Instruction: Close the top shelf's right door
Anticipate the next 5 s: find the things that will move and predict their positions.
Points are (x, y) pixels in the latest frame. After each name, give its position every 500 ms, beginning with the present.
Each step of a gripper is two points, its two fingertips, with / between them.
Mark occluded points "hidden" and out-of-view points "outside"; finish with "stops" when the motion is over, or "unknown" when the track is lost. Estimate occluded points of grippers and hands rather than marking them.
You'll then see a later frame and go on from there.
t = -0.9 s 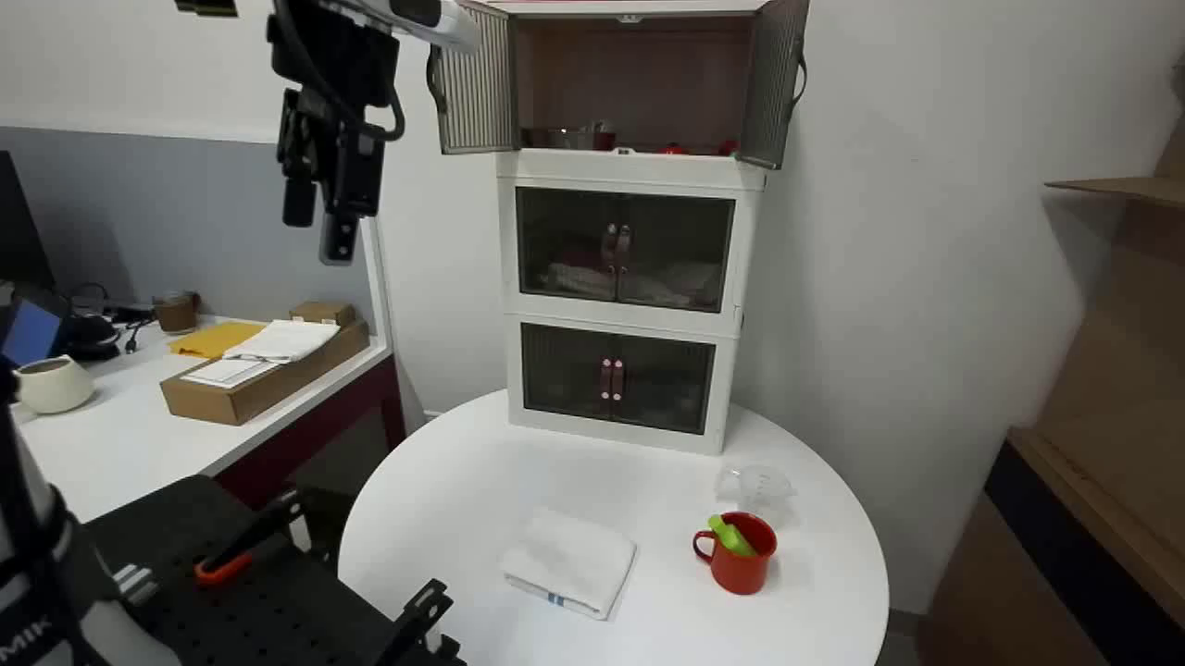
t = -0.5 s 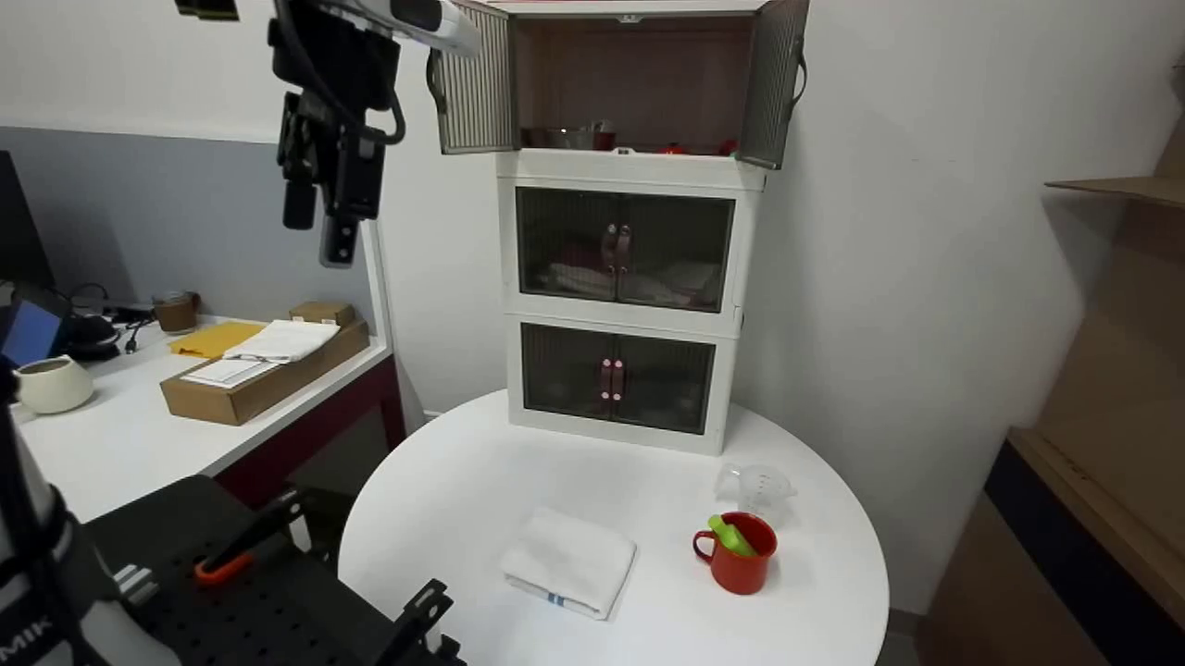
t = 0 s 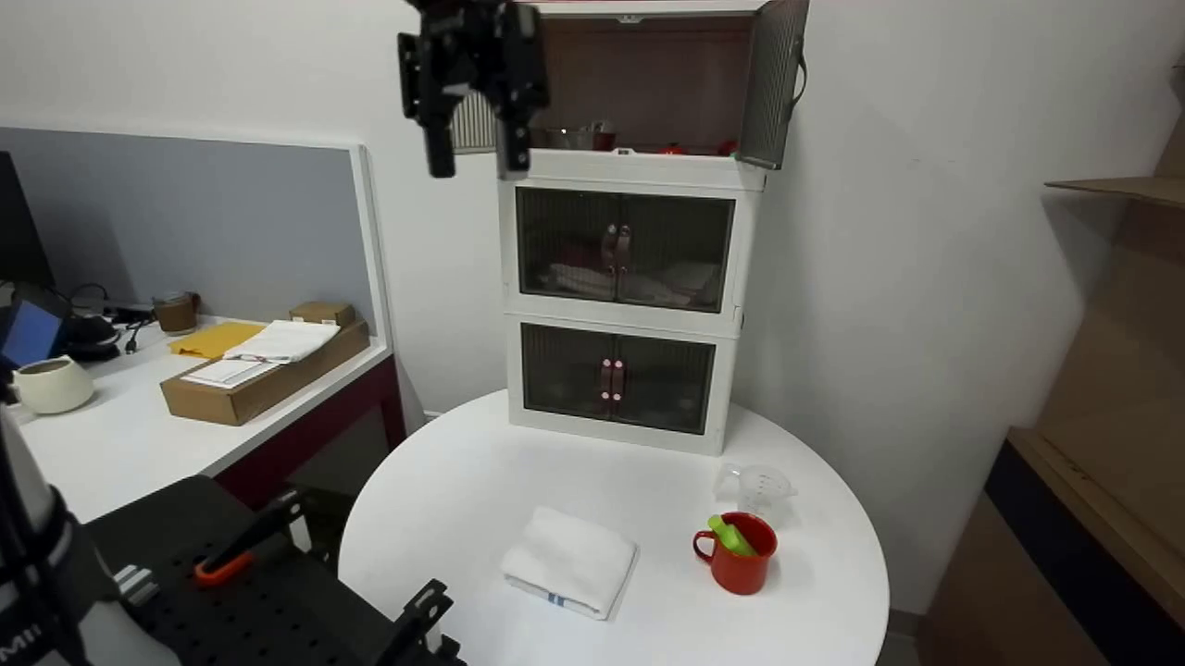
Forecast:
dark translucent cabinet door: (774, 78) (774, 78) (774, 78) (773, 78) (772, 78) (739, 79) (699, 80) (694, 81) stops
gripper: (517, 177)/(452, 178) (721, 58)/(636, 82) (781, 15)/(697, 36) outside/(749, 4) (823, 10)/(748, 27) (716, 24)/(650, 17) (667, 27)/(607, 13) (686, 56)/(631, 44) (681, 90)/(628, 80) (677, 84)/(623, 74) (643, 112)/(589, 95)

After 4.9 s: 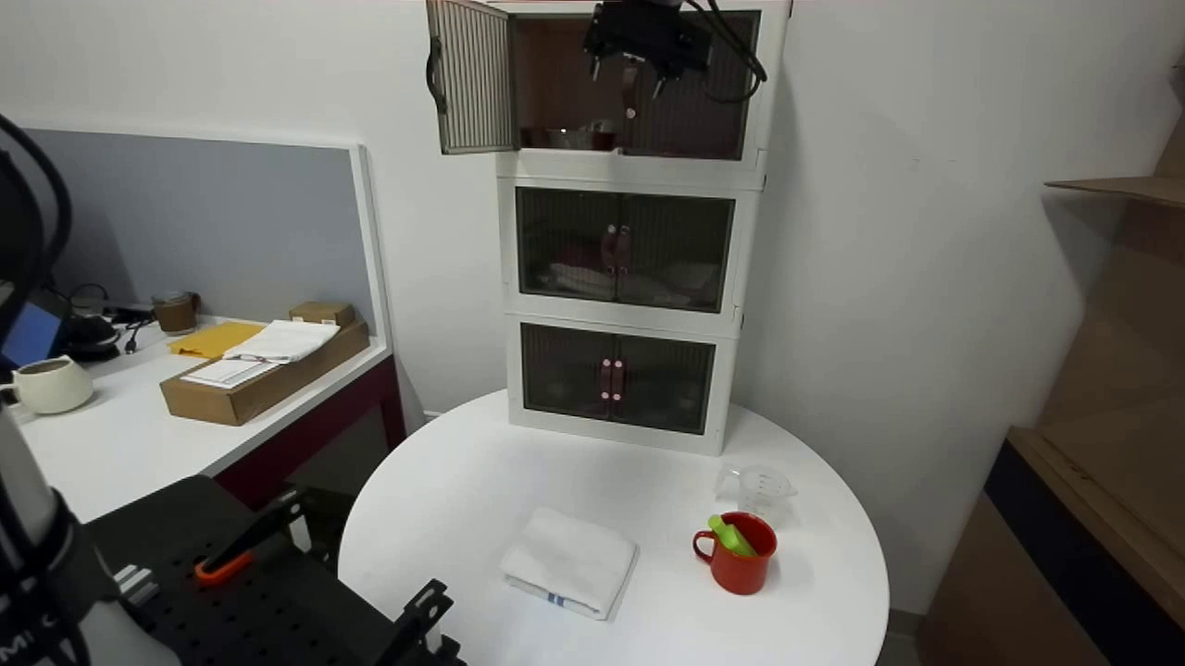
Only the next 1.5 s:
gripper: (652, 96)/(598, 81) (640, 152)/(584, 130) (641, 216)/(577, 197) (618, 245)/(549, 232)

